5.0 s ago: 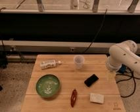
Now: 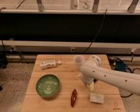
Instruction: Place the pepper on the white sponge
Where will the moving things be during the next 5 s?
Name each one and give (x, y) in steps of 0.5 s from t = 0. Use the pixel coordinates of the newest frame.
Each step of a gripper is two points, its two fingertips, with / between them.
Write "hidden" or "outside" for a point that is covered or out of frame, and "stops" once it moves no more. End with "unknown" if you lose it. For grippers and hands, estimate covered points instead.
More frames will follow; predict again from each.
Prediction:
robot's right gripper: (90, 90)/(77, 79) (87, 91)/(74, 82) (86, 92)/(72, 84) (85, 93)/(71, 85) (84, 94)/(70, 87) (84, 95)/(69, 88) (83, 95)/(69, 88) (83, 95)/(69, 88) (83, 95)/(69, 89) (83, 96)/(69, 89) (82, 96)/(68, 90)

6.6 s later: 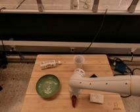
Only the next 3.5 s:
red pepper: (74, 98) (76, 98) (79, 97) (81, 96) (83, 96) (85, 95) (88, 94) (89, 94)
robot's right gripper: (74, 97)/(73, 97) (75, 93)/(74, 93) (77, 91)/(76, 91) (81, 91)/(80, 91) (84, 91)/(83, 91) (87, 92)/(86, 91) (89, 92)/(88, 91) (91, 92)/(90, 91)

